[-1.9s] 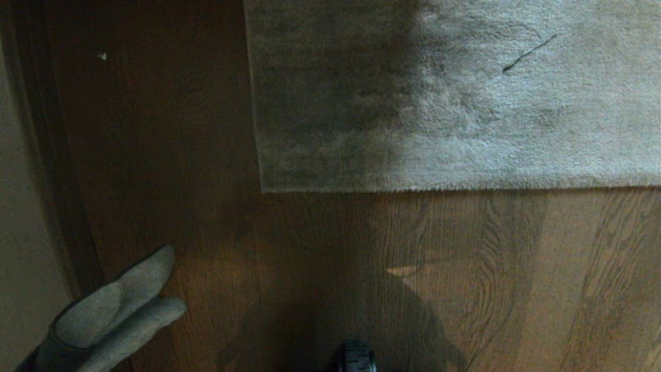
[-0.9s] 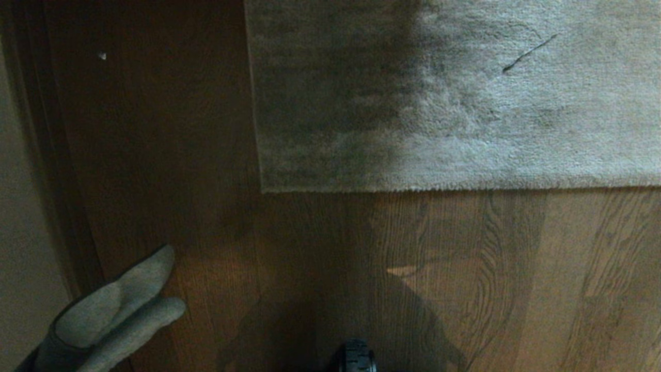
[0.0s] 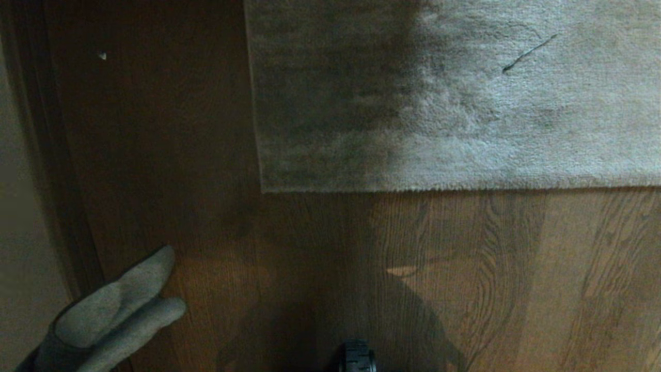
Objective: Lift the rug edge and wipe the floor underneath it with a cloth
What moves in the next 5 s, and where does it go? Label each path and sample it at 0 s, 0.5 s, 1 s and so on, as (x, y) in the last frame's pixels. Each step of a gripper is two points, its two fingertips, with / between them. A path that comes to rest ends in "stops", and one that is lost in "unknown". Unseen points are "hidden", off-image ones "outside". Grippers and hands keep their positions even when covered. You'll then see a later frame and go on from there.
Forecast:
grey cloth: (109, 316) (118, 320) (136, 319) (150, 290) (161, 251) (171, 214) (157, 193) (134, 176) (99, 178) (83, 200) (96, 222)
robot's left gripper: outside outside outside (114, 345)/(116, 345) (127, 280)/(129, 280) (129, 229)/(131, 229) (114, 193)/(116, 193) (83, 182)/(85, 182) (31, 181)/(33, 181) (27, 228)/(29, 228) (50, 254)/(53, 254)

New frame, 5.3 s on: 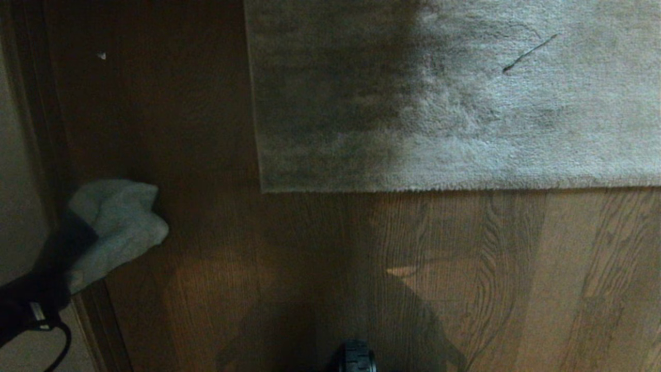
grey cloth: (107, 231) (126, 230) (156, 225) (175, 225) (181, 226) stops
robot's left gripper: (69, 263)/(71, 263) (96, 268)/(98, 268) (83, 270)/(115, 271) (70, 269)/(120, 270) (62, 271)/(121, 272) (72, 272)/(103, 272) (73, 264)/(74, 264) (62, 277)/(64, 277) (72, 351)/(73, 351) outside outside

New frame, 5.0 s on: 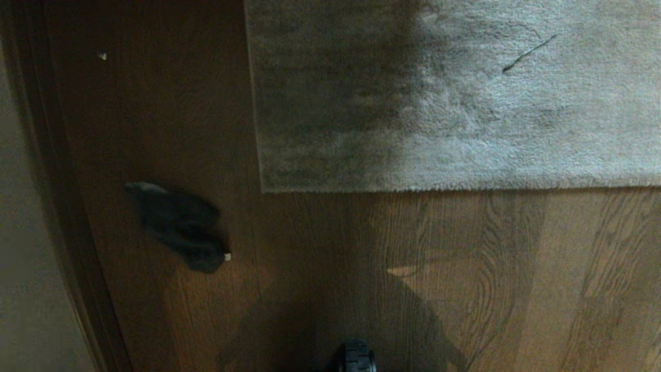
grey cloth: (181, 226) (192, 233) (202, 242) (211, 253) (218, 264) (225, 275) (230, 288) (234, 300) (236, 314) (237, 328) (238, 339)

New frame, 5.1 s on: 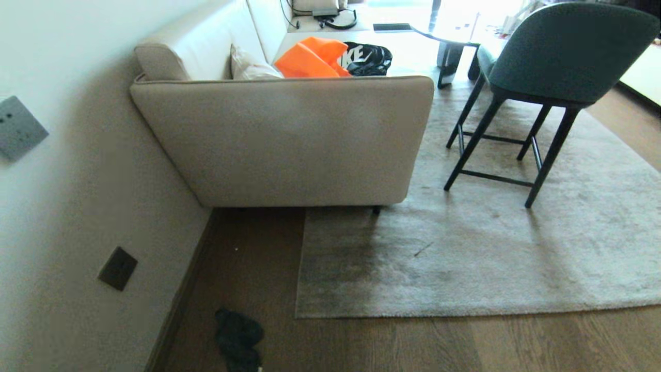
grey cloth: (239, 341) (239, 350) (239, 358) (242, 360) (244, 362) (248, 365) (251, 367) stops

